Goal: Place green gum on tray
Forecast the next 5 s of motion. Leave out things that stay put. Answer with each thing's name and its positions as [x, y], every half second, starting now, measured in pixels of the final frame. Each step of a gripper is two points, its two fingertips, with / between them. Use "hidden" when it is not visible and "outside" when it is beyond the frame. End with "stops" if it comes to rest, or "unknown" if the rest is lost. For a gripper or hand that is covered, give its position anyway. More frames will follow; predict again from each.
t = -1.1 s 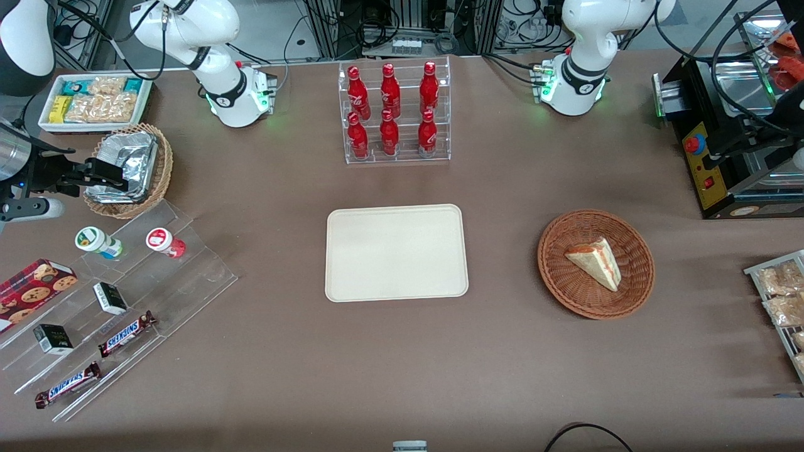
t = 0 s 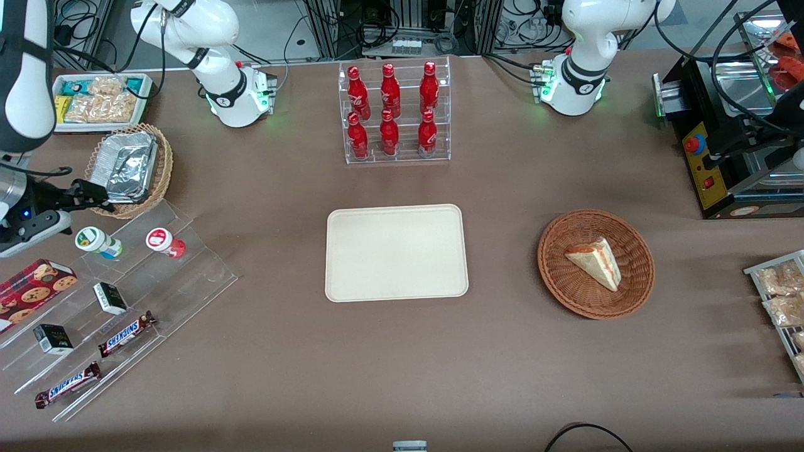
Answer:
green gum canister: [98, 242] [98, 242] [98, 242] [98, 242] [99, 241] [112, 236] [179, 231] [230, 227] hidden hidden hidden
gripper: [72, 230]/[111, 209] [60, 254]/[92, 225] [69, 258]/[100, 230] [78, 255]/[108, 228] [86, 250]/[104, 233] [93, 242]/[113, 225] [143, 234]/[165, 219] [246, 226]/[268, 216] [320, 231]/[342, 226] [370, 242]/[391, 239] [381, 251]/[401, 248]

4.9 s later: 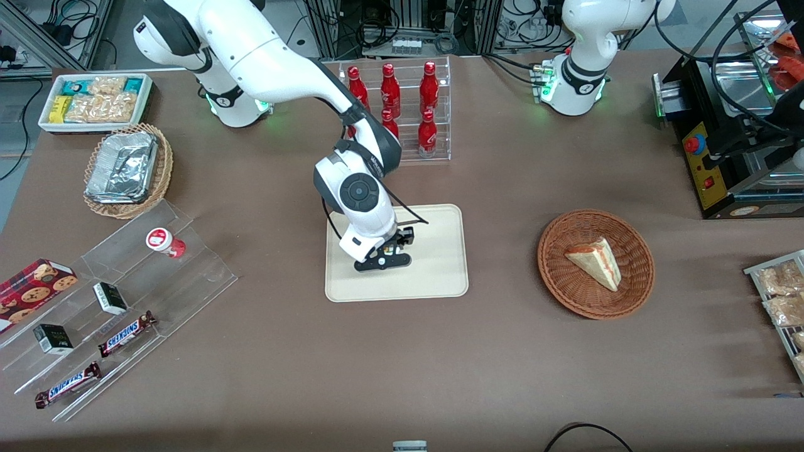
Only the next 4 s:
gripper: [381, 250]/[401, 247] [380, 253]/[401, 250] [375, 254]/[408, 248] [374, 253]/[407, 246] [324, 250]/[360, 235] [256, 245]/[292, 226] [189, 244]/[227, 228] [121, 235]/[162, 224] [85, 211]/[129, 202]

